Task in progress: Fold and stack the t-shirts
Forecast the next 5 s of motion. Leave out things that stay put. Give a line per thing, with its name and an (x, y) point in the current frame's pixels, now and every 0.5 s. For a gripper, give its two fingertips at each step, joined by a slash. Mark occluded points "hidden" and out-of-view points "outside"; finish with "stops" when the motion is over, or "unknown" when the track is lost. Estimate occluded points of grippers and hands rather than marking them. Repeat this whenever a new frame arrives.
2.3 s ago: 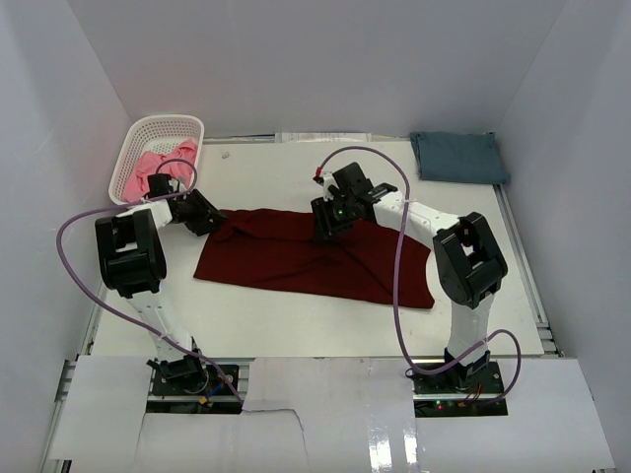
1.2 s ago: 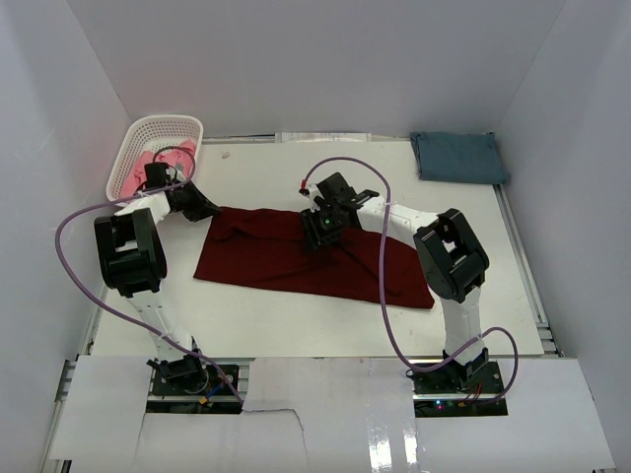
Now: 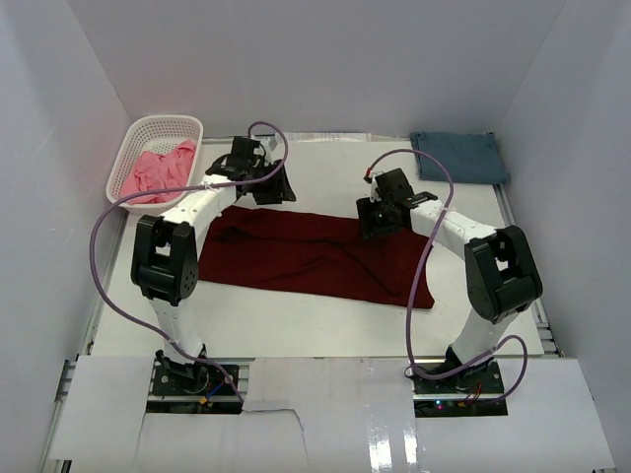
dark red t-shirt: (315, 255) (315, 255) (315, 255) (315, 255) (315, 255) (315, 255) (315, 255) (317, 249) (315, 253) (334, 257) (347, 260)
robot's left gripper: (280, 200)/(293, 197) (284, 210)/(297, 208) (287, 212)/(301, 211) (289, 212)/(303, 211) (293, 206)/(307, 205) (274, 230)/(289, 231) (260, 229)/(274, 230) (254, 243)/(269, 243) (266, 279)/(282, 278) (306, 307)/(322, 304) (336, 320)/(354, 318)
robot's right gripper: (361, 236)/(377, 233) (364, 241)/(364, 241) (356, 245)/(356, 245) (338, 264)/(340, 264) (337, 261)/(348, 259) (377, 266)/(377, 266) (383, 269)/(383, 269) (385, 235)/(385, 235) (369, 201)/(369, 201) (356, 184)/(356, 184) (350, 181)/(351, 182)

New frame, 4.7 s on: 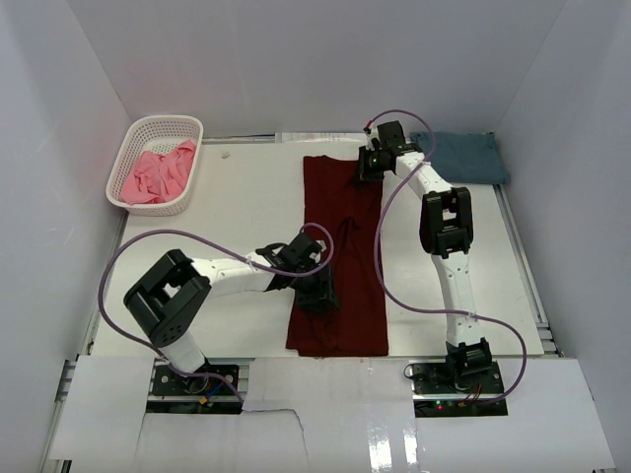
robot's left gripper: (322, 311)/(339, 308) (330, 305)/(349, 303) (296, 212)/(314, 207) (322, 177)/(339, 174) (325, 195)/(341, 193) (326, 193)/(341, 192) (325, 191)/(341, 189) (317, 183)/(334, 181) (318, 187)/(335, 185) (320, 175)/(336, 173) (319, 182)/(335, 180)
robot's right gripper: (353, 183)/(354, 183) (350, 180)/(351, 180) (362, 153)/(372, 154) (362, 223)/(362, 223) (354, 213)/(354, 213) (348, 220)/(348, 220) (348, 215)/(348, 215) (350, 228)/(356, 228) (343, 308)/(356, 302) (335, 336)/(350, 329) (331, 336)/(347, 329)

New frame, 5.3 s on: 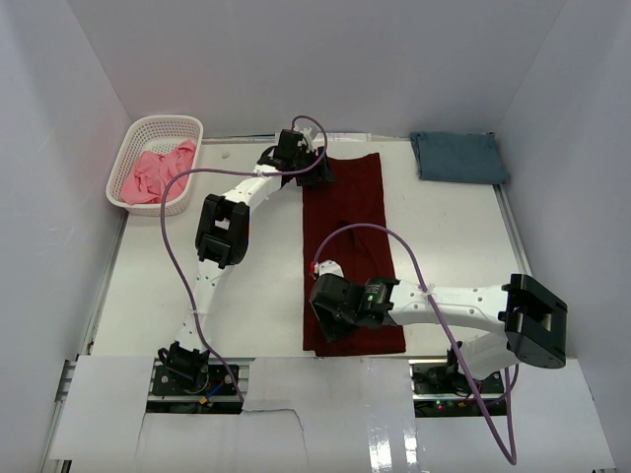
robot's left gripper: (319, 182)/(335, 180) (319, 182)/(335, 180) (318, 182)/(334, 179) (318, 182)/(334, 180) (318, 183)/(334, 180) (264, 179)/(286, 173) (255, 266)/(275, 258) (257, 310)/(272, 306) (254, 317)/(270, 313) (261, 310)/(278, 306) (276, 281)/(299, 280)
robot's right gripper: (325, 332)/(341, 324) (334, 337)/(343, 332) (335, 338)/(335, 338) (327, 335)/(327, 335) (325, 333)/(325, 333) (321, 328)/(321, 328) (317, 323)/(317, 323) (311, 311)/(311, 311) (317, 310)/(317, 310) (333, 319)/(333, 319) (354, 339)/(355, 339)

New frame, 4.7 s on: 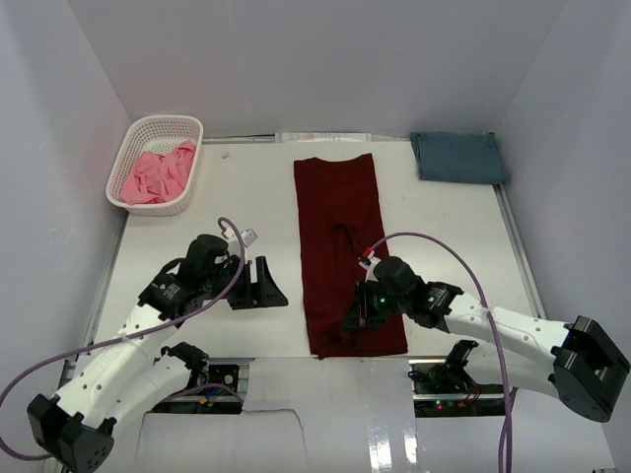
dark red t-shirt: (346, 259) (347, 259) (347, 259) (347, 259) (346, 258) (342, 248) (335, 227) (329, 219) stops
robot's left gripper: (268, 303)/(288, 301) (281, 259)/(306, 258) (285, 219)/(309, 212) (306, 194)/(328, 187) (315, 197)/(334, 189) (316, 186)/(332, 177) (302, 168)/(316, 158) (273, 142)/(286, 129) (280, 143)/(295, 132) (282, 165)/(300, 154) (311, 170)/(329, 162)
robot's right gripper: (341, 325)/(341, 325) (356, 342)/(368, 341) (357, 311)/(371, 309) (374, 287)/(374, 287) (373, 298)/(373, 298) (365, 289)/(365, 289) (359, 263)/(359, 263) (355, 245)/(364, 244) (344, 265)/(354, 263) (337, 277)/(347, 276) (335, 288)/(340, 288)

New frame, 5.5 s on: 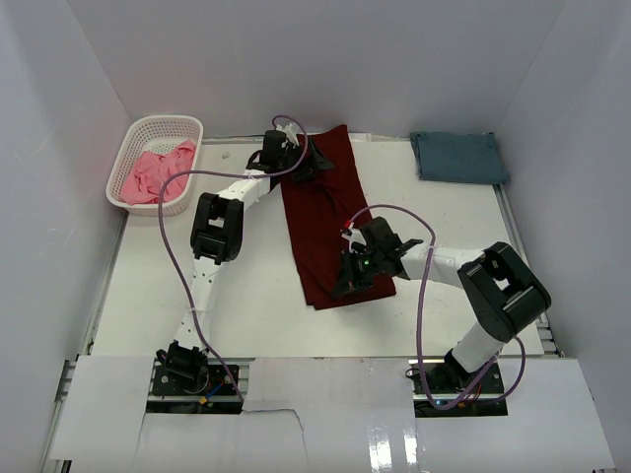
robot's left gripper: (316, 174)/(333, 167) (322, 173)/(339, 165) (322, 173)/(339, 166) (320, 170)/(338, 162) (324, 188)/(352, 189) (290, 246)/(317, 249) (295, 312)/(322, 314) (292, 299)/(317, 296) (302, 293)/(324, 291) (312, 292)/(327, 291) (313, 298)/(326, 297)
robot's right gripper: (332, 294)/(332, 294) (331, 295)/(332, 295) (337, 292)/(352, 291) (347, 305)/(364, 302) (347, 284)/(373, 275) (362, 265)/(390, 260) (374, 267)/(400, 267) (381, 281)/(396, 283) (385, 283)/(399, 285) (388, 284)/(394, 285) (389, 284)/(394, 285)

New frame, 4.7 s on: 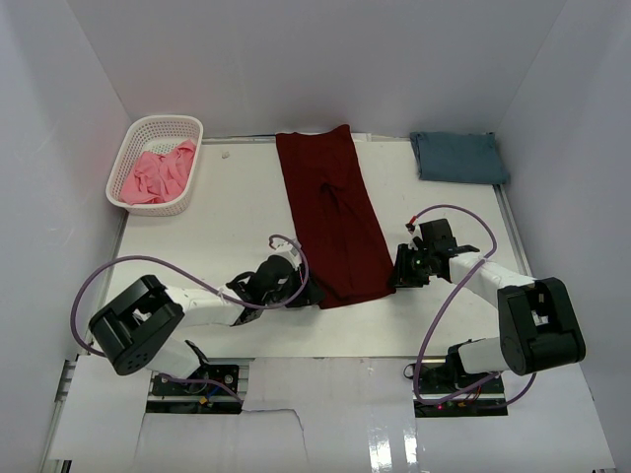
dark red t-shirt: (333, 219) (333, 219) (331, 220) (327, 233) (327, 237) (326, 240) (327, 241) (330, 240) (331, 234) (329, 241) (328, 244)
robot's left gripper: (312, 297)/(325, 295) (319, 299)/(326, 298) (317, 302)/(317, 302) (288, 305)/(288, 305) (289, 321)/(289, 321) (291, 326)/(291, 326) (290, 327)/(290, 327) (296, 307)/(296, 307) (301, 276)/(301, 276) (294, 299)/(294, 299) (289, 323)/(289, 323)
robot's right gripper: (388, 284)/(394, 285) (390, 284)/(393, 285) (387, 288)/(387, 288) (364, 317)/(364, 317) (361, 320)/(361, 320) (364, 322)/(365, 322) (368, 325)/(370, 326) (371, 317)/(374, 317) (370, 287)/(377, 287) (374, 324)/(389, 327) (364, 329)/(377, 335)

